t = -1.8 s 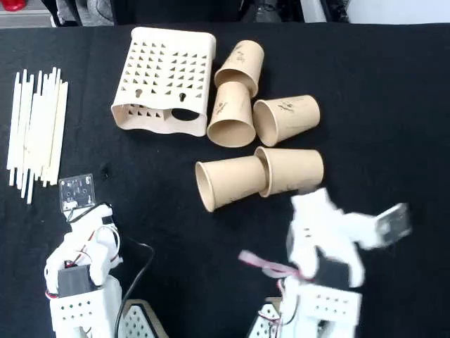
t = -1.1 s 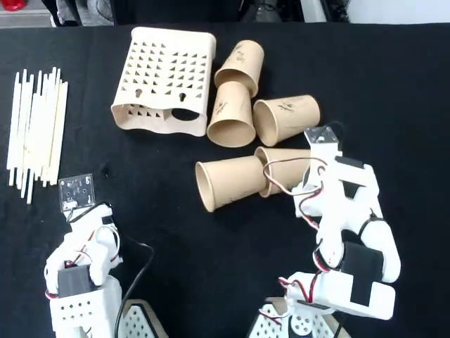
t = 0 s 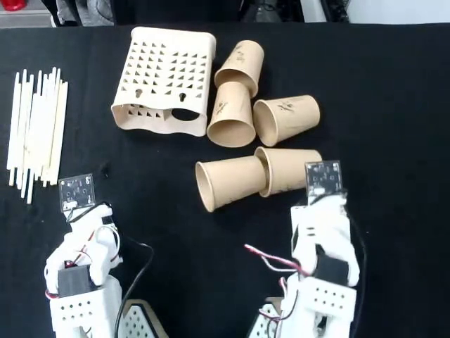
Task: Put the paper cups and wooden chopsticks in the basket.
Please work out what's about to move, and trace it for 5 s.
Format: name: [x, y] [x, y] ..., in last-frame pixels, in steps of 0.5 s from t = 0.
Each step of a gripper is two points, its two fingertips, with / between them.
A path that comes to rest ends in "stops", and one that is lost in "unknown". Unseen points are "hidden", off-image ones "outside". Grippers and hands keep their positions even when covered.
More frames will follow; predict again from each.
right gripper: [313, 213]/[319, 213] [298, 211]/[303, 210] [292, 210]/[298, 209] [291, 210]/[297, 208] [291, 210]/[297, 208] [291, 210]/[297, 208] [291, 210]/[297, 208] [287, 189]/[296, 182] [238, 137]/[253, 121] [186, 117]/[202, 99] [178, 116]/[192, 95]

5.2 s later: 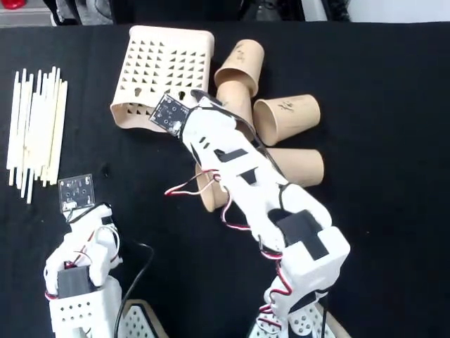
beige perforated plastic basket: [164, 80] [165, 83] [167, 84] [148, 100] [118, 112] [118, 107] [130, 116] [138, 117] stops
right gripper: [176, 115]/[191, 92] [176, 115]/[190, 99] [178, 113]/[193, 99] [167, 101]/[170, 94] [152, 98]/[156, 92] [153, 100]/[159, 94] [166, 109]/[173, 104] [175, 114]/[186, 108] [185, 120]/[202, 111] [196, 130]/[217, 118] [205, 155]/[227, 142]

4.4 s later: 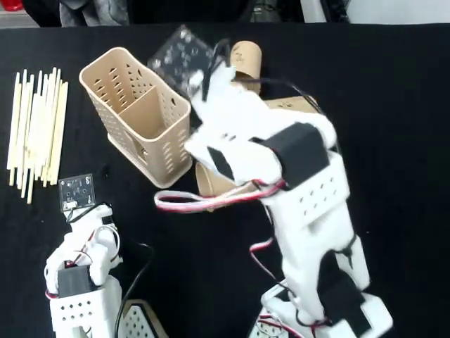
brown paper cup: [229, 182] [229, 182] [229, 182] [229, 180] [229, 179] [230, 180] [230, 178] [231, 174] [232, 172] [227, 175] [228, 175]
brown paper cup: [289, 170] [289, 170] [289, 170] [290, 171] [291, 170] [293, 169] [293, 169] [295, 168] stops
right gripper: [194, 125]/[215, 113] [203, 150]/[225, 137] [212, 175]/[236, 161] [215, 184]/[240, 168] [220, 181]/[244, 164] [225, 182]/[249, 166] [219, 189]/[245, 170] [216, 187]/[237, 171] [230, 177]/[239, 171] [237, 172]/[242, 167] [248, 167]/[254, 163]

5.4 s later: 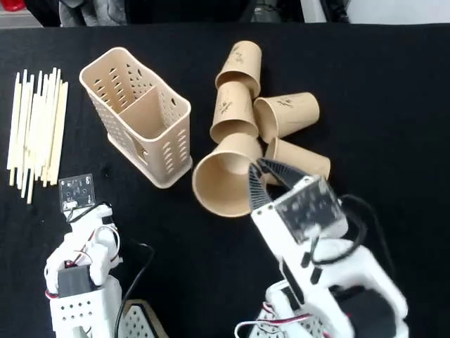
brown paper cup: [228, 177] [180, 148] [169, 131] [158, 115] [148, 98] [150, 113] stops
right gripper: [251, 163]/[258, 160] [203, 121]/[210, 115] [193, 112]/[199, 106] [184, 103]/[189, 98] [174, 94]/[179, 89] [170, 104]/[184, 97] [195, 100]/[214, 92] [266, 148]/[285, 137] [279, 155]/[299, 145] [276, 157]/[297, 147] [273, 160]/[294, 150]

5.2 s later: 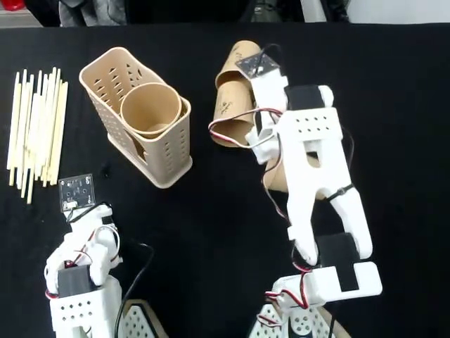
brown paper cup: [298, 172] [302, 173] [304, 175] [306, 178] [305, 179] [300, 176] [301, 179] [238, 147] [157, 106] [141, 91] [145, 99]
right gripper: [272, 161]/[293, 151] [283, 165]/[303, 154] [283, 175]/[304, 163] [283, 184]/[305, 171] [290, 187]/[307, 176] [308, 178]/[314, 174] [327, 171]/[334, 166] [262, 133]/[271, 129] [177, 88]/[187, 84] [162, 82]/[169, 77] [163, 90]/[173, 85]

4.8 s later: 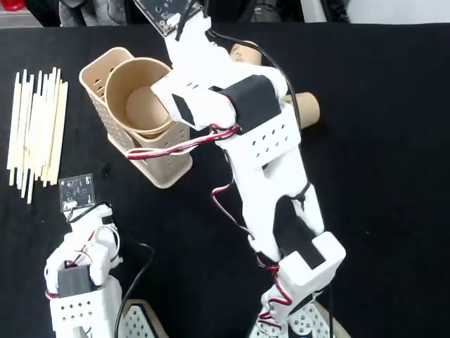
brown paper cup: [143, 96] [147, 104] stops
brown paper cup: [285, 117] [285, 117] hidden [285, 117] [285, 117] [285, 117] [283, 119] [284, 123] [258, 123] [215, 121] [171, 118]
right gripper: [162, 85]/[169, 81] [164, 97]/[178, 90] [188, 87]/[206, 79] [243, 109]/[262, 97] [270, 134]/[290, 118] [268, 131]/[290, 114] [278, 128]/[292, 116] [295, 123]/[302, 117] [277, 114]/[283, 109] [237, 103]/[243, 97] [196, 92]/[202, 85]

